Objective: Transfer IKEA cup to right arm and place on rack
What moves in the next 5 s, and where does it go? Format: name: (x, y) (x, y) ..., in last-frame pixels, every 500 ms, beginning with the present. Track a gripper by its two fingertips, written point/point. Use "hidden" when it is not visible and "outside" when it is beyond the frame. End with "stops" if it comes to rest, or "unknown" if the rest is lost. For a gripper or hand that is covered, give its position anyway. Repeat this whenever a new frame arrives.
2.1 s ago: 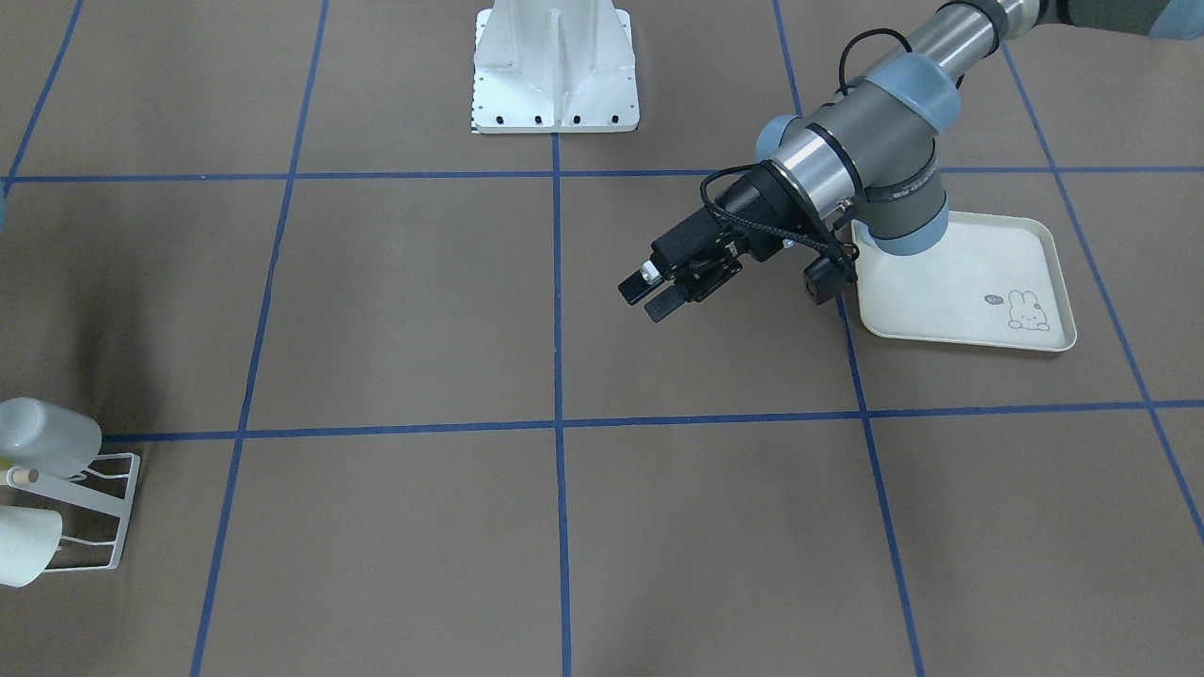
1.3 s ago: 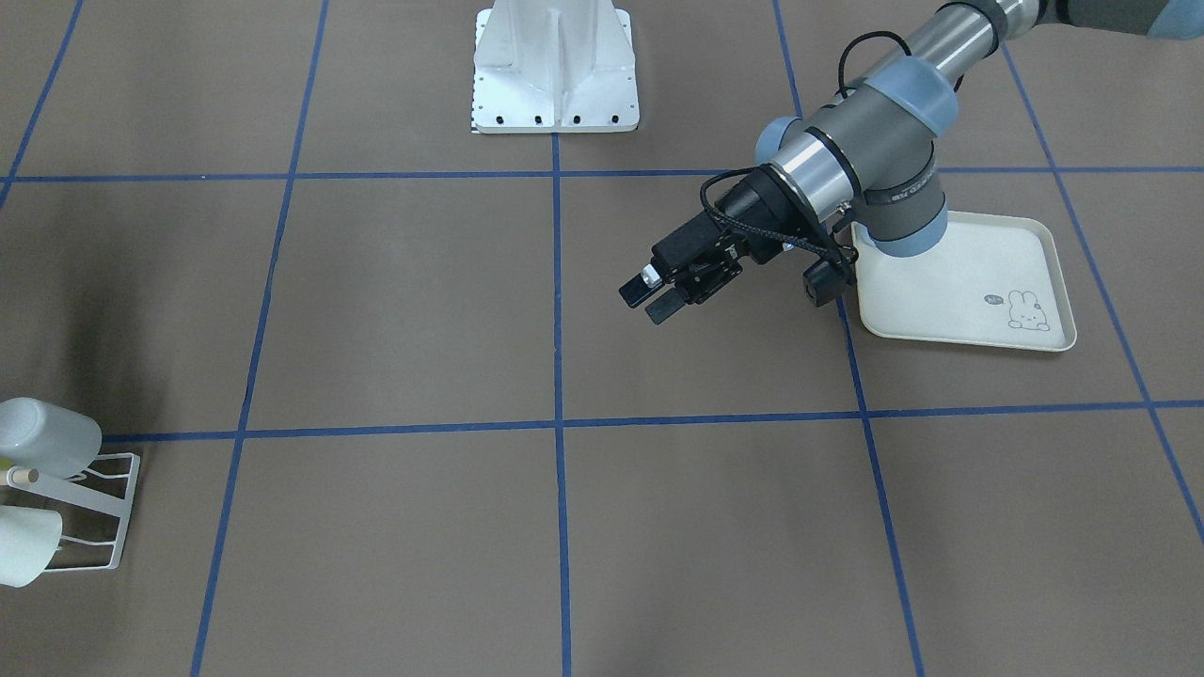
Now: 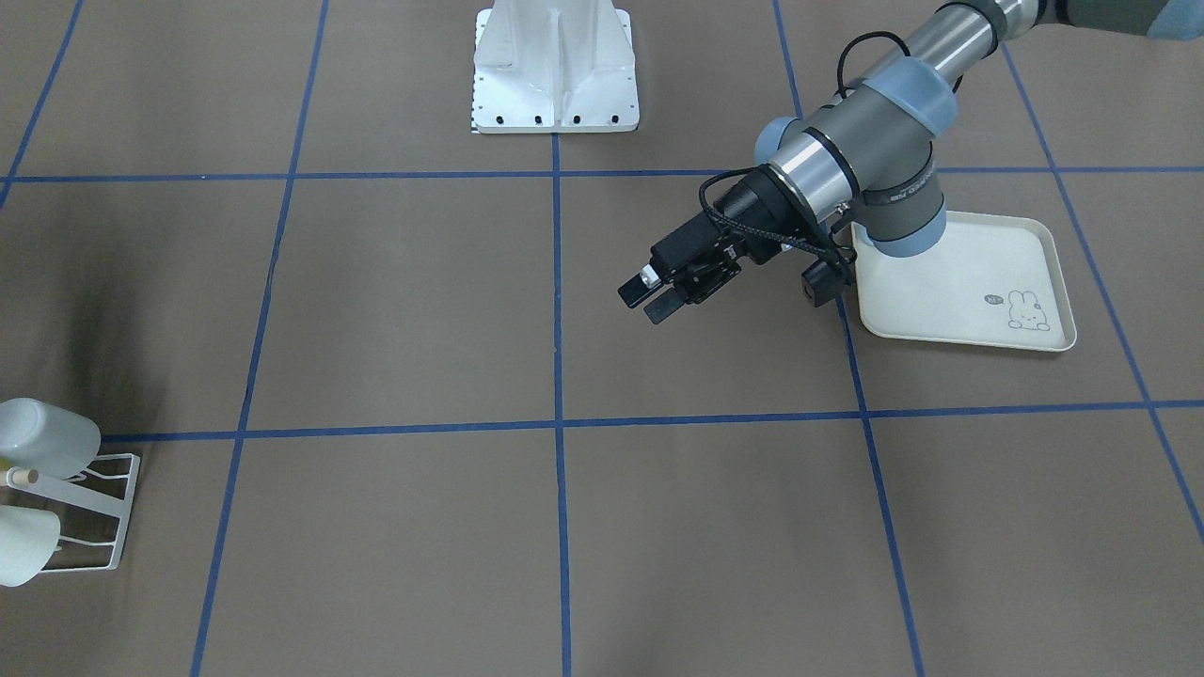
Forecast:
robot's left gripper: (649, 318)/(626, 300) (648, 317)/(625, 300) (647, 316)/(625, 300) (647, 316)/(625, 300) (654, 320)/(631, 303) (745, 375)/(708, 358) (919, 404)/(864, 392) (997, 324)/(929, 315) (999, 268)/(936, 260) (964, 243)/(904, 233) (954, 214)/(897, 202)
robot's right gripper: outside outside outside outside outside outside outside outside outside (17, 448)/outside (27, 446)/outside

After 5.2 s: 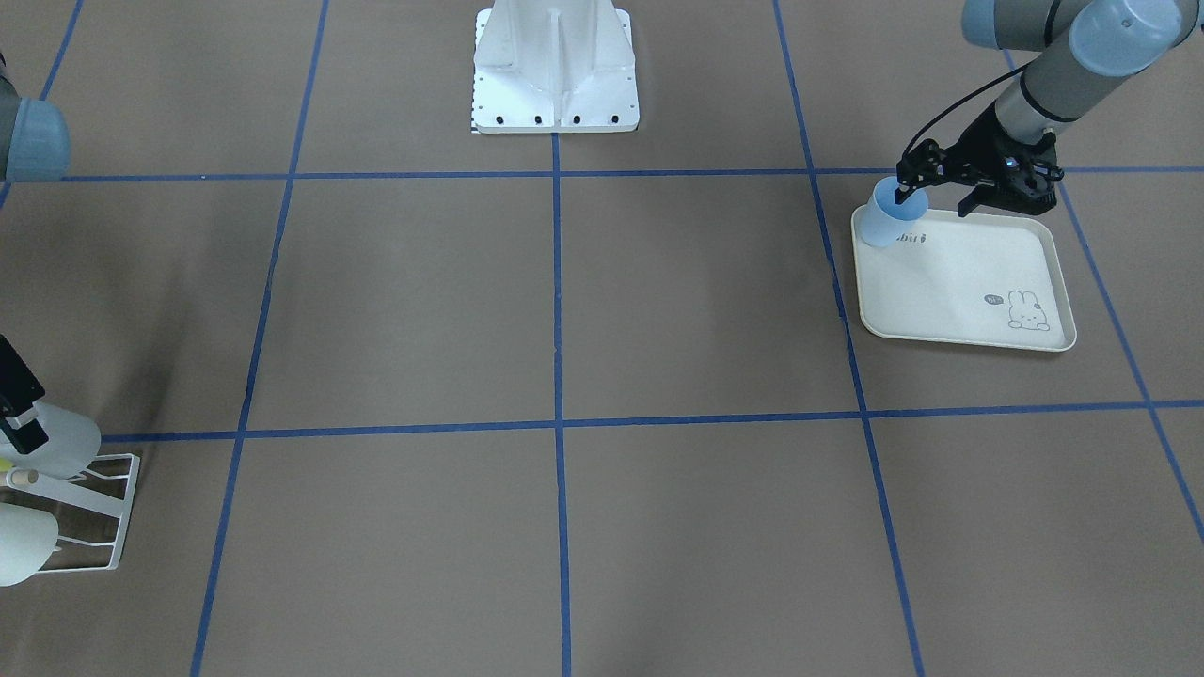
light blue cup: (892, 211) (892, 211) (886, 212) (868, 218) (796, 233) (695, 252) (626, 247) (602, 207) (577, 167) (566, 149) (562, 143)
robot's left gripper: (953, 212)/(896, 199) (941, 213)/(891, 203) (915, 211)/(908, 210) (910, 207)/(909, 207) (818, 239)/(816, 239) (722, 258)/(720, 258) (640, 251)/(639, 250) (621, 210)/(621, 209) (597, 173)/(597, 172) (582, 155)/(582, 154) (576, 147)/(576, 146)
robot's right gripper: (29, 446)/outside (28, 444)/outside (31, 444)/outside (83, 441)/(17, 436) (198, 420)/(146, 414) (327, 328)/(288, 329) (445, 257)/(416, 262) (487, 211)/(475, 217) (509, 192)/(503, 197) (522, 177)/(517, 183) (529, 169)/(523, 176)

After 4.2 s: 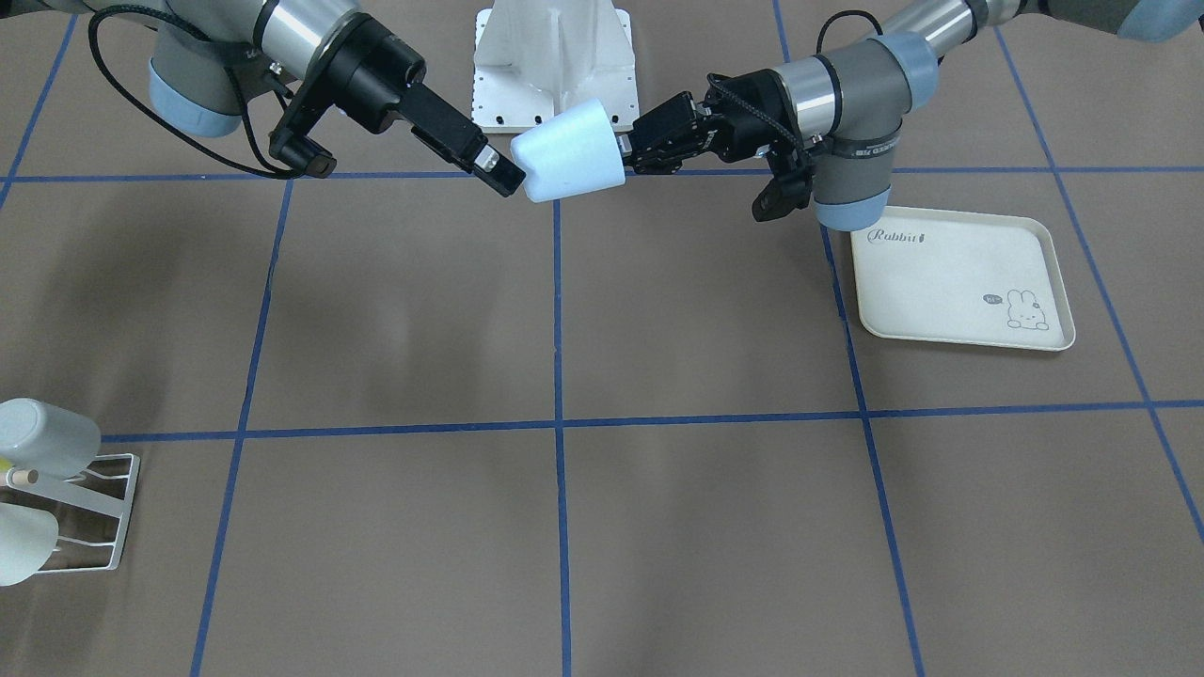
light blue cup: (568, 152) (564, 146) (561, 140) (558, 137) (537, 158) (483, 214) (429, 271) (330, 351) (121, 489) hidden hidden
robot's left gripper: (590, 162)/(590, 161) (578, 151)/(578, 150) (575, 147)/(575, 146) (574, 148)/(574, 147) (574, 151)/(574, 149) (578, 164)/(582, 145) (603, 185)/(613, 145) (611, 204)/(623, 166) (618, 227)/(627, 191) (621, 240)/(629, 207) (621, 247)/(628, 217)
robot's right gripper: (517, 184)/(511, 190) (525, 174)/(519, 181) (531, 163)/(526, 171) (533, 159)/(529, 168) (539, 164)/(536, 170) (535, 167)/(533, 173) (486, 216)/(484, 224) (317, 368)/(300, 369) (52, 529)/(17, 516) outside outside

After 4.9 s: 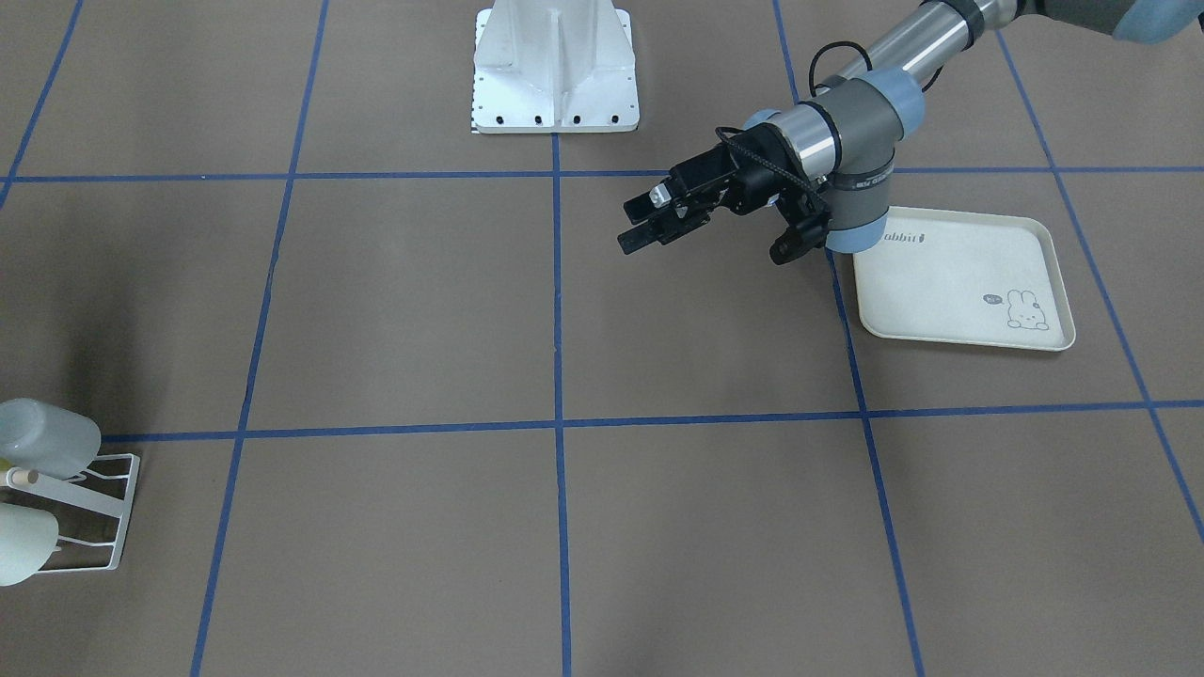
robot's left gripper: (621, 245)/(628, 215) (620, 247)/(627, 218) (619, 247)/(625, 217) (620, 247)/(626, 218) (620, 248)/(626, 219) (618, 247)/(624, 218) (618, 248)/(624, 218) (619, 248)/(625, 218) (619, 248)/(625, 219) (625, 250)/(631, 220) (676, 311)/(662, 276)

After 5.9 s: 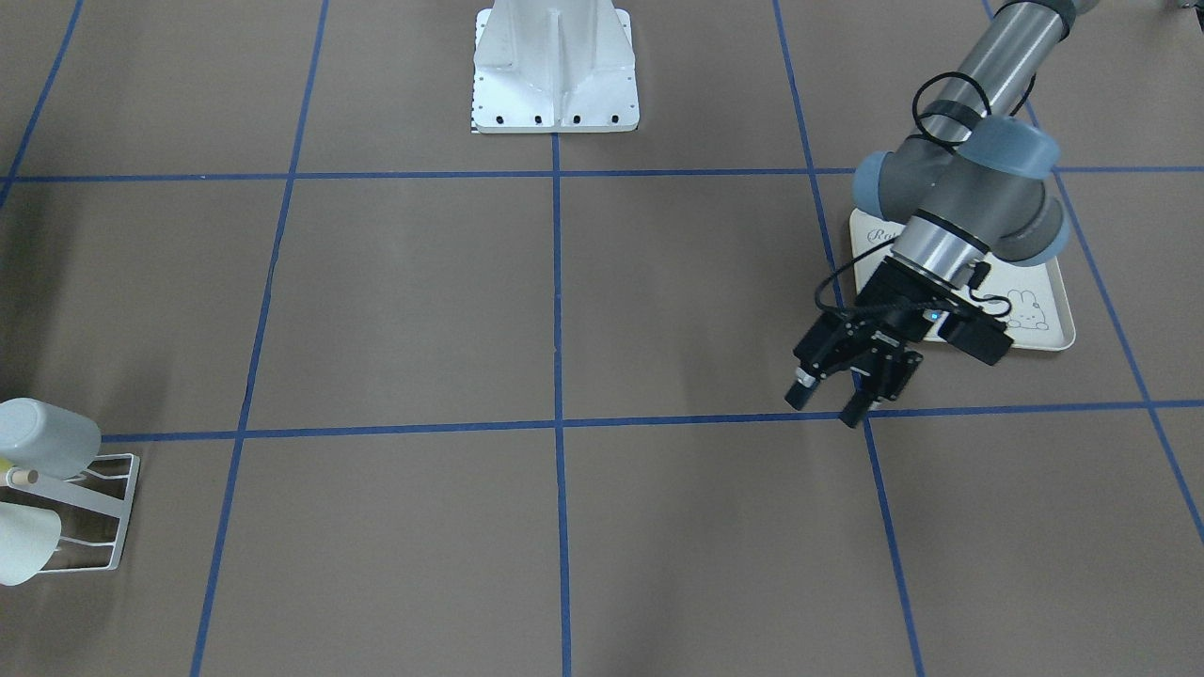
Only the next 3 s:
robot's left gripper: (979, 463)/(910, 451) outside/(1117, 441) outside outside outside outside outside

